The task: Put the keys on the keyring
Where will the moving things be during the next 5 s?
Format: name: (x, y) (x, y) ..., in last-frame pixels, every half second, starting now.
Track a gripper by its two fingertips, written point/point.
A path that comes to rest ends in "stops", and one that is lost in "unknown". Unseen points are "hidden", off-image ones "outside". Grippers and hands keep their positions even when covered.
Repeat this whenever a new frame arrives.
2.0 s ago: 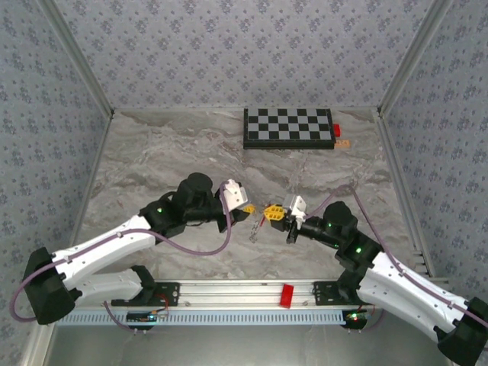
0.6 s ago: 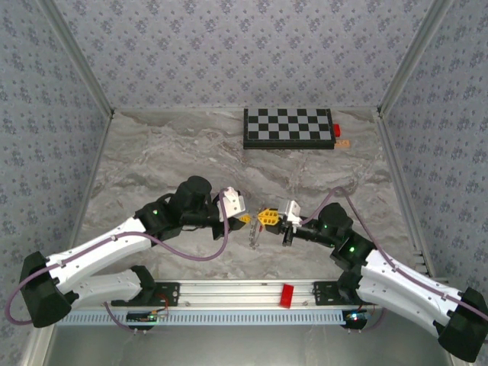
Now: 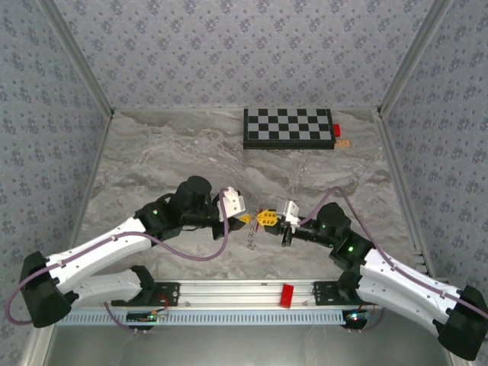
metal keyring with red tag: (255, 230) (256, 228) (256, 228) (255, 228) (255, 230) (255, 230) (255, 228) (265, 223) (255, 225) (259, 230) (257, 230)
key with yellow tag: (249, 220) (249, 219) (249, 219) (249, 219) (249, 219) (250, 219) (251, 219) (258, 225) (260, 230) (252, 219) (252, 220)

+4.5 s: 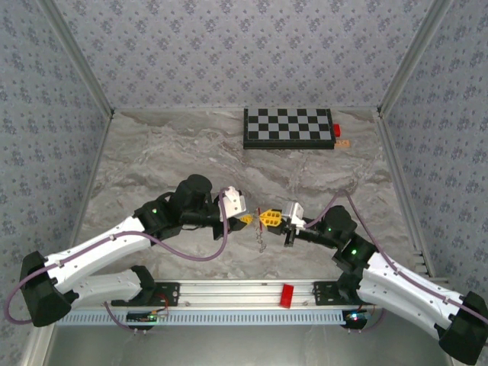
robot's right gripper: (260, 218)/(260, 218) (260, 218)/(260, 218) (260, 219)/(260, 219) (259, 223)/(259, 223) (259, 224)/(259, 224) (258, 225)/(258, 225) stops

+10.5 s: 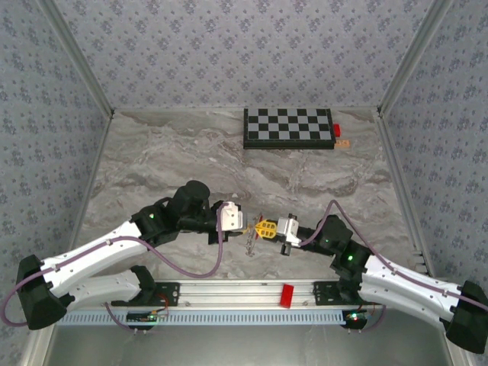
metal keyring with red tag: (253, 234) (252, 235) (252, 235) (252, 234) (252, 234) (253, 234) (254, 232) (260, 223) (268, 205) (263, 188) (259, 186)
key with yellow tag: (249, 228) (248, 228) (248, 229) (248, 228) (248, 228) (249, 228) (252, 227) (260, 217) (267, 196) (261, 179) (257, 177)
robot's left gripper: (247, 226)/(247, 226) (247, 227)/(247, 227) (247, 227)/(247, 227) (247, 226)/(247, 226) (247, 226)/(247, 226) (249, 229)/(249, 229) (249, 226)/(249, 231) (248, 209)/(251, 227) (245, 179)/(252, 191) (239, 162)/(246, 171) (248, 162)/(253, 171)
robot's right gripper: (256, 228)/(256, 228) (255, 228)/(255, 228) (254, 229)/(254, 229) (255, 228)/(255, 228) (255, 228)/(255, 228) (255, 228)/(255, 228) (257, 224)/(257, 224) (263, 213)/(263, 213) (273, 194)/(273, 194) (266, 171)/(266, 171) (263, 170)/(263, 170)

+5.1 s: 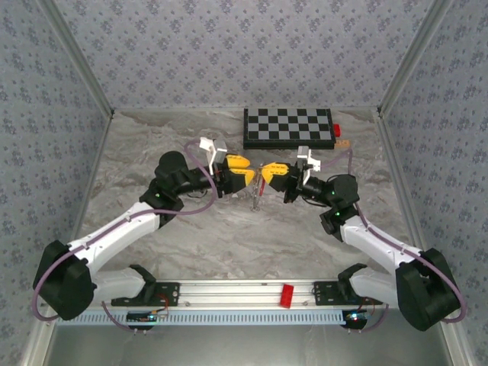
metal keyring with red tag: (258, 187) (259, 187) (256, 185) (256, 185) (257, 185) (257, 189) (258, 192) (255, 201) (254, 204) (253, 206) (253, 201)
key with yellow tag: (257, 178) (256, 178) (255, 178) (255, 180) (255, 179) (256, 182) (256, 185) (254, 195) (252, 199) (252, 200) (253, 195)
robot's left gripper: (249, 162)/(253, 171) (254, 164)/(256, 170) (258, 168)/(259, 170) (259, 168)/(259, 169) (258, 169)/(259, 171) (258, 170)/(258, 170) (256, 179)/(256, 179) (254, 191)/(254, 191) (253, 195)/(253, 195) (252, 195)/(252, 195) (251, 191)/(252, 196)
robot's right gripper: (263, 170)/(263, 170) (262, 170)/(262, 170) (261, 170)/(261, 170) (262, 169)/(262, 169) (263, 169)/(263, 169) (263, 170)/(263, 169) (267, 180)/(271, 174) (261, 184)/(265, 178) (255, 194)/(258, 188) (254, 195)/(255, 193) (256, 195)/(256, 195)

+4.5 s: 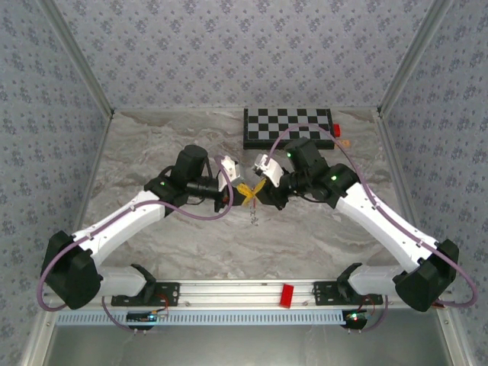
metal keyring with red tag: (253, 206) (253, 201) (253, 197) (258, 197) (255, 199) (255, 200) (258, 198) (255, 200) (255, 199) (260, 198) (265, 196)
key with yellow tag: (252, 200) (253, 195) (254, 190) (256, 190) (253, 192) (253, 192) (255, 190) (254, 191) (252, 190) (255, 191) (257, 191)
robot's left gripper: (252, 195)/(252, 195) (251, 191)/(252, 196) (251, 183)/(253, 192) (251, 182)/(252, 188) (251, 181)/(252, 186) (250, 178)/(252, 186) (252, 178)/(254, 186) (251, 177)/(253, 185) (252, 183)/(252, 183) (256, 191)/(256, 191) (256, 187)/(257, 192)
robot's right gripper: (255, 195)/(255, 193) (256, 195)/(256, 195) (265, 184)/(265, 184) (262, 182)/(262, 182) (257, 189)/(257, 189) (261, 184)/(261, 184) (262, 184)/(262, 184) (260, 186)/(260, 186) (260, 186)/(260, 186) (266, 183)/(266, 183) (268, 180)/(268, 180)

